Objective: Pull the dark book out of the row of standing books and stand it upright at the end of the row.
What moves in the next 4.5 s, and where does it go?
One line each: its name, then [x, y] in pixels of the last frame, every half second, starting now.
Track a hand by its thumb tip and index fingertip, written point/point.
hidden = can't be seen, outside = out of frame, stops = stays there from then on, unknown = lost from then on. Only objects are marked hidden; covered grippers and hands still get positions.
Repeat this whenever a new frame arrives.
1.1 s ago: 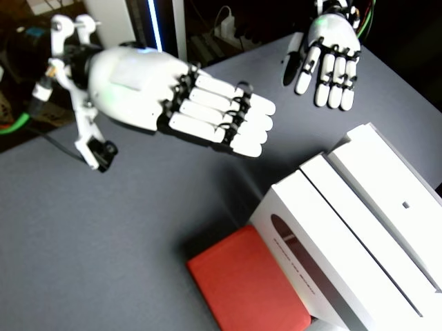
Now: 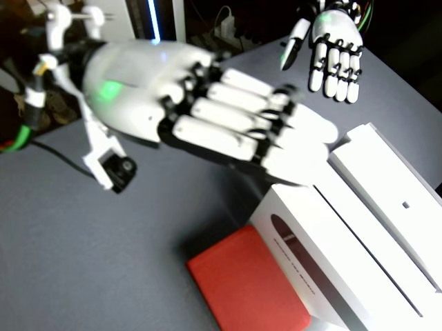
dark hardcover book: [347, 247] [347, 246] [349, 245] [348, 241] [339, 220] [316, 183] [289, 162] [253, 163] [245, 165] [245, 165]
left robot hand: [250, 105]/[336, 134] [277, 129]/[351, 172] [281, 123]/[352, 181] [286, 125]/[353, 167] [287, 109]/[352, 133] [261, 87]/[311, 92] [229, 72]/[268, 82] [210, 66]/[233, 78] [188, 52]/[225, 53] [165, 34]/[222, 23]
right robot hand: [283, 68]/[314, 90] [284, 69]/[312, 90] [283, 68]/[311, 91] [283, 70]/[311, 91] [285, 70]/[316, 92] [288, 72]/[323, 91] [291, 71]/[325, 89] [291, 72]/[325, 89] [294, 64]/[334, 80] [298, 55]/[345, 67]

